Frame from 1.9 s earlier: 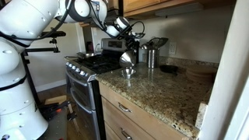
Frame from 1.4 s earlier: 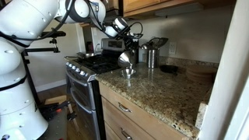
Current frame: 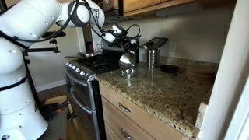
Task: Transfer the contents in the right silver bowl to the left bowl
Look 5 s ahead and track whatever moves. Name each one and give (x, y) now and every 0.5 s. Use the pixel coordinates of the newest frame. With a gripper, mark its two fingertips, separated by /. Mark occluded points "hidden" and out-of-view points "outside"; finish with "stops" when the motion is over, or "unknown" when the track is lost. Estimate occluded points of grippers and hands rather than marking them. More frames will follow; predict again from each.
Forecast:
large silver bowl: (128, 61) (128, 62) (128, 60) (128, 59) (129, 59) (129, 58) (130, 58) (132, 57) (133, 56) (134, 57) (134, 60)
gripper: (134, 56)/(133, 57) (134, 57)/(133, 57) (134, 55)/(133, 55) (134, 53)/(133, 54) (134, 53)/(134, 53) (134, 53)/(134, 53) (136, 51)/(136, 52) (138, 51)/(137, 51) (138, 49)/(137, 50) (138, 50)/(137, 51) (139, 54)/(138, 55)

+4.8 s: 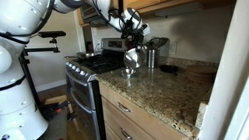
large silver bowl: (134, 58) (133, 62) (132, 67) (132, 72) (134, 76) (136, 78) (139, 79) (139, 78) (139, 77) (139, 78) (139, 79)
gripper: (139, 53)/(138, 54) (138, 57)/(137, 57) (135, 62)/(135, 63) (134, 69)/(134, 69) (134, 75)/(134, 75) (137, 78)/(137, 78) (141, 80)/(141, 79) (142, 79)/(142, 78) (141, 79)/(140, 79) (140, 80)/(140, 80) (140, 82)/(140, 82)

